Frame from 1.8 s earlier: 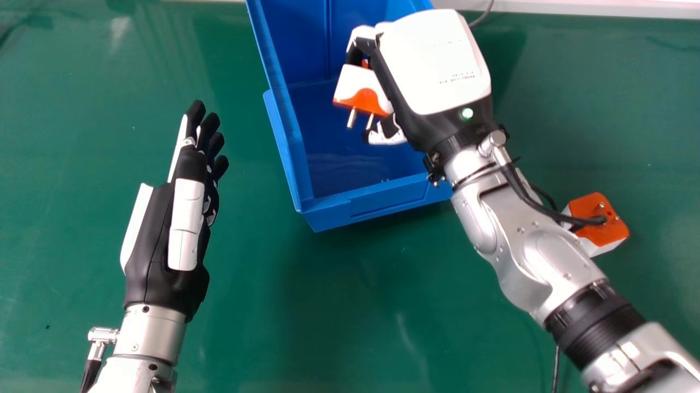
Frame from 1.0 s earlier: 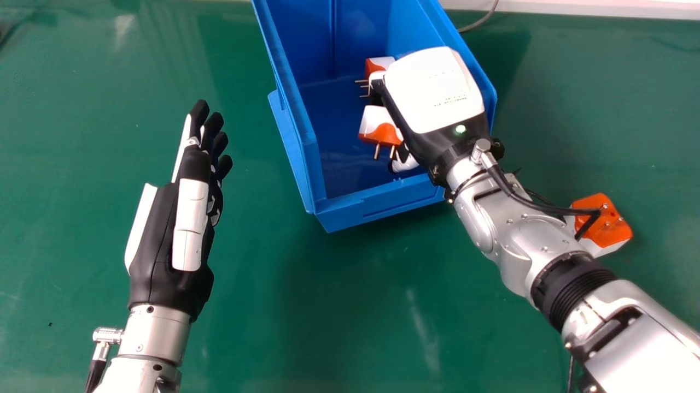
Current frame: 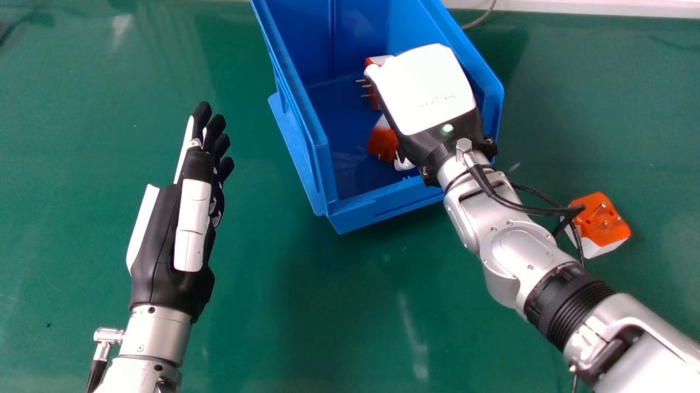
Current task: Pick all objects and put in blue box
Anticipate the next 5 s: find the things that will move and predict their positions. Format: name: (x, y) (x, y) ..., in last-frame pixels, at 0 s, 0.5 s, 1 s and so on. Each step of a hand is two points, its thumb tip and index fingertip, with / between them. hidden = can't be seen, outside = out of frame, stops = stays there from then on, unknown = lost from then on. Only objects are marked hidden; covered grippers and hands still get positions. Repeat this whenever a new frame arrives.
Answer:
right robot hand: (396, 165)/(372, 88) (378, 167)/(358, 38) (368, 169)/(354, 11) (367, 180)/(365, 8) (368, 197)/(380, 10) (370, 215)/(395, 12) (441, 251)/(491, 54) (513, 288)/(588, 97) (562, 320)/(637, 143) (578, 328)/(623, 159) (579, 326)/(598, 163)

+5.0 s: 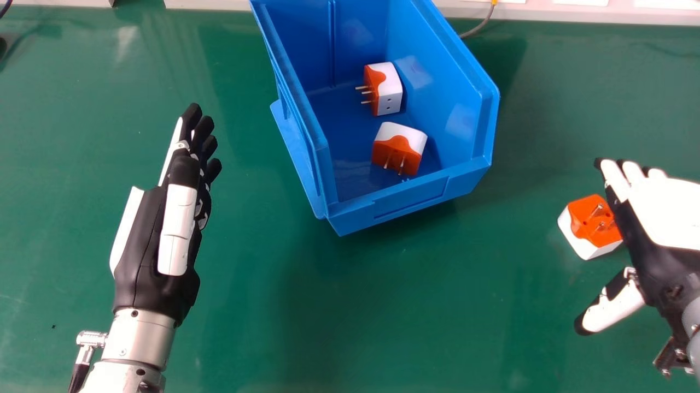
right robot hand: (579, 326)/(598, 163) (594, 319)/(577, 168) (615, 319)/(583, 186) (612, 314)/(570, 189) (622, 302)/(570, 183) (629, 296)/(576, 179) (626, 293)/(574, 176) (620, 289)/(558, 175) (607, 281)/(545, 177) (596, 273)/(547, 187) (590, 270)/(551, 198)

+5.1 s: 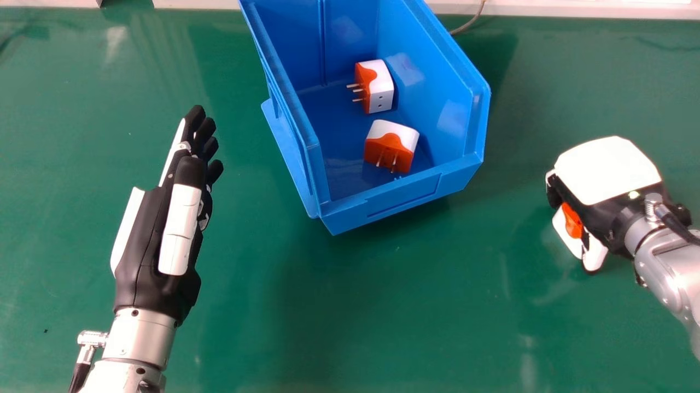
orange and white plug adapter: (390, 147) (390, 147) (399, 147) (399, 147) (399, 147) (399, 147) (399, 147) (399, 147) (400, 148) (402, 148) (407, 149)
orange and white plug adapter: (584, 226) (579, 223) (565, 176) (572, 150) (564, 136) (512, 82) (452, 62) (422, 94) (410, 134) (411, 137) (422, 135)
blue plastic bin: (367, 104) (367, 104) (377, 104) (377, 104) (377, 104) (377, 104) (377, 104) (377, 104) (378, 104) (382, 107) (385, 109)
right robot hand: (590, 270)/(552, 201) (581, 267)/(549, 198) (543, 221)/(543, 146) (535, 198)/(554, 112) (522, 185)/(545, 98) (472, 137)/(491, 41) (421, 118)/(427, 25) (405, 143)/(394, 63) (405, 176)/(380, 109) (410, 179)/(380, 114) (418, 178)/(387, 107)

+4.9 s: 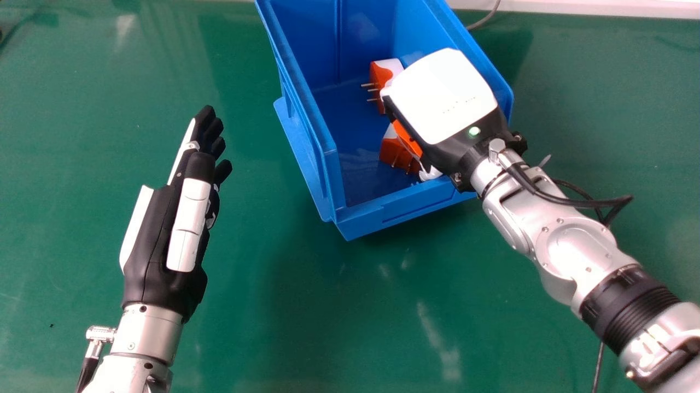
orange and white plug adapter: (420, 134) (428, 137) (434, 139) (431, 138) stops
right robot hand: (420, 177)/(388, 112) (411, 184)/(381, 85) (404, 183)/(385, 52) (404, 151)/(434, 0) (422, 143)/(511, 0) (485, 180)/(698, 5) (465, 270)/(650, 109) (467, 267)/(613, 130) (469, 265)/(582, 147) (474, 270)/(574, 153) (478, 274)/(566, 159)

